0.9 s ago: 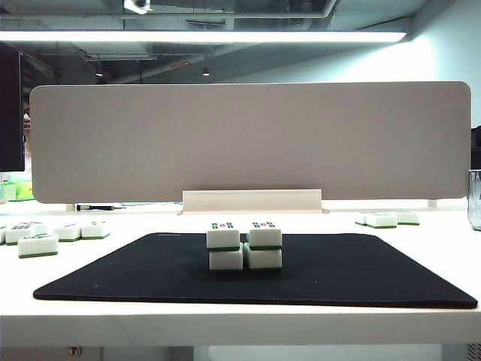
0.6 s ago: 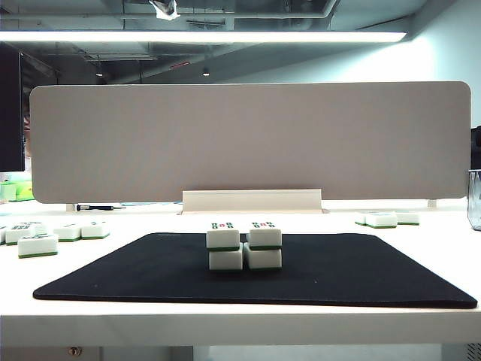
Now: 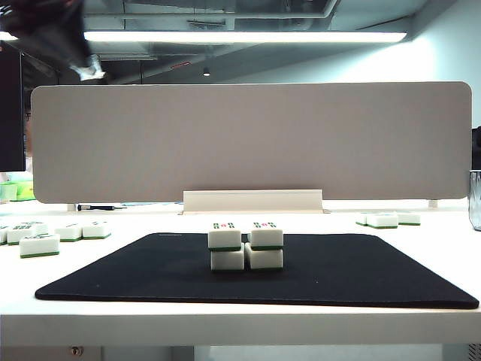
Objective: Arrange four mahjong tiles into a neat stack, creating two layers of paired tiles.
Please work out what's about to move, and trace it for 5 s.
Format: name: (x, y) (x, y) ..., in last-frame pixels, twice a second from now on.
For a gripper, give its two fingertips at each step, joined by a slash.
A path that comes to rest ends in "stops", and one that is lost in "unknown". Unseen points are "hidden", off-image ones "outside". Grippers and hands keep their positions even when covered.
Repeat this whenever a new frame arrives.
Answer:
robot's left gripper: (93, 69)/(94, 69) outside outside outside stops

